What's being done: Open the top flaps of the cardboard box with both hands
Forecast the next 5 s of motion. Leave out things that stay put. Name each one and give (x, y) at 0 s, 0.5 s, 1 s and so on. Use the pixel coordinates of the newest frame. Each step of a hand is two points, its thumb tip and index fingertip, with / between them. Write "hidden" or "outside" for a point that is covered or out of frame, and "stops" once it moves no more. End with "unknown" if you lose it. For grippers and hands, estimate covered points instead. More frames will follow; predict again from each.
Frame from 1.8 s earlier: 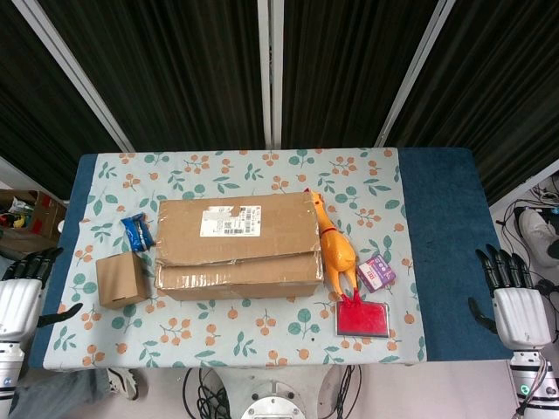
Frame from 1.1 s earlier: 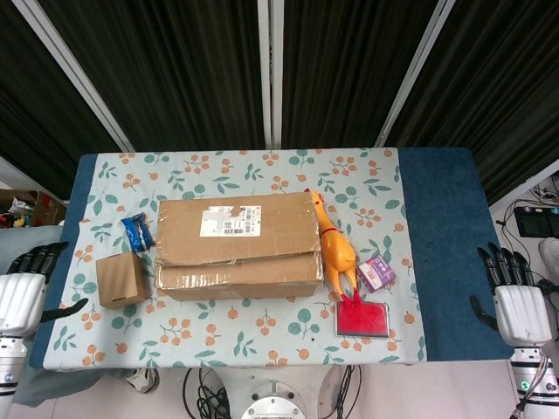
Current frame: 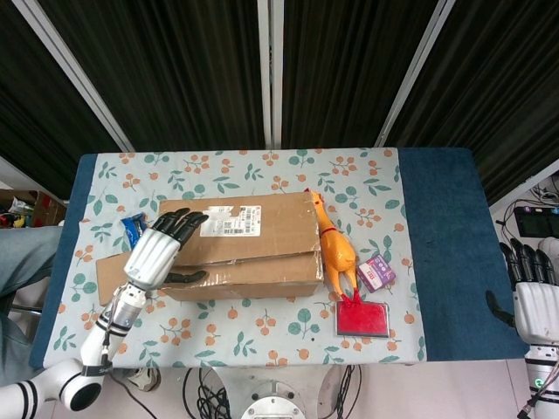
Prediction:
large cardboard box: (238, 246) (238, 244) (237, 226) (237, 218) (237, 244) stops
left robot hand: (205, 273)/(208, 216) (189, 244)/(199, 190) (180, 197)/(183, 142) (165, 168)/(159, 111) (119, 231)/(103, 173) (69, 298)/(43, 246) (56, 313)/(28, 263) (52, 314)/(25, 264) (54, 311)/(27, 261) (58, 309)/(31, 258) (62, 307)/(36, 256)
right robot hand: (488, 292)/(500, 244) (490, 289)/(505, 241) (490, 288)/(505, 240) (480, 283)/(493, 234) (427, 254)/(421, 207) (338, 218)/(313, 181) (265, 219)/(244, 188) (244, 224)/(226, 198) (243, 218)/(223, 192) (251, 224)/(229, 188) (263, 256)/(237, 211)

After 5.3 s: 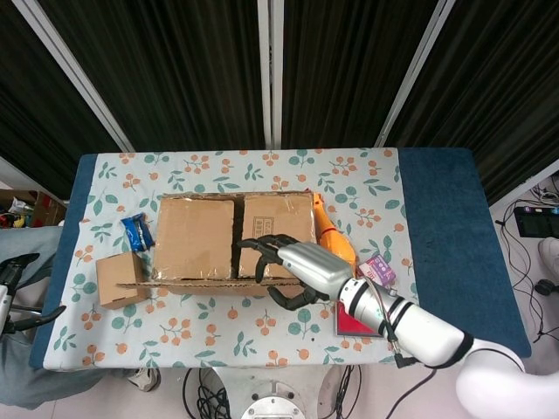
large cardboard box: (235, 245) (237, 264) (237, 259) (237, 259) (237, 259) (238, 259) (239, 258) (240, 258) (248, 256) (259, 254) (252, 257)
left robot hand: (66, 307)/(39, 254) (69, 308)/(44, 255) (72, 309)/(48, 256) (66, 306)/(40, 255) (60, 309)/(34, 258) (62, 310)/(37, 258) (72, 309)/(48, 257) (90, 307)/(70, 255) (109, 304)/(92, 251) (133, 295)/(119, 241) (192, 278)/(193, 224)
right robot hand: (270, 288)/(238, 244) (288, 311)/(250, 269) (291, 264)/(261, 246) (243, 246)/(231, 236) (240, 255)/(225, 244) (248, 247)/(239, 230) (268, 237)/(257, 219) (305, 237)/(291, 223) (356, 233)/(332, 215) (414, 226)/(378, 200) (478, 223)/(445, 181)

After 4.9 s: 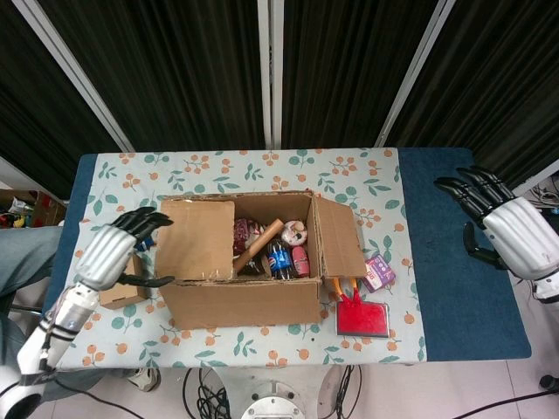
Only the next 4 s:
large cardboard box: (252, 257) (252, 257) (252, 257) (252, 257) (252, 257) (249, 258) (249, 258) (248, 257) (232, 255)
left robot hand: (174, 278)/(173, 222) (264, 278)/(273, 234) (255, 279)/(262, 245) (245, 274)/(245, 241) (235, 274)/(237, 235) (231, 269)/(225, 229) (233, 256)/(204, 219) (194, 248)/(170, 215) (138, 237)/(114, 209)
right robot hand: (469, 223)/(435, 182) (513, 223)/(483, 179) (520, 226)/(488, 181) (513, 226)/(485, 184) (513, 224)/(484, 181) (513, 224)/(484, 180) (511, 225)/(483, 179) (501, 228)/(471, 182) (486, 230)/(455, 184)

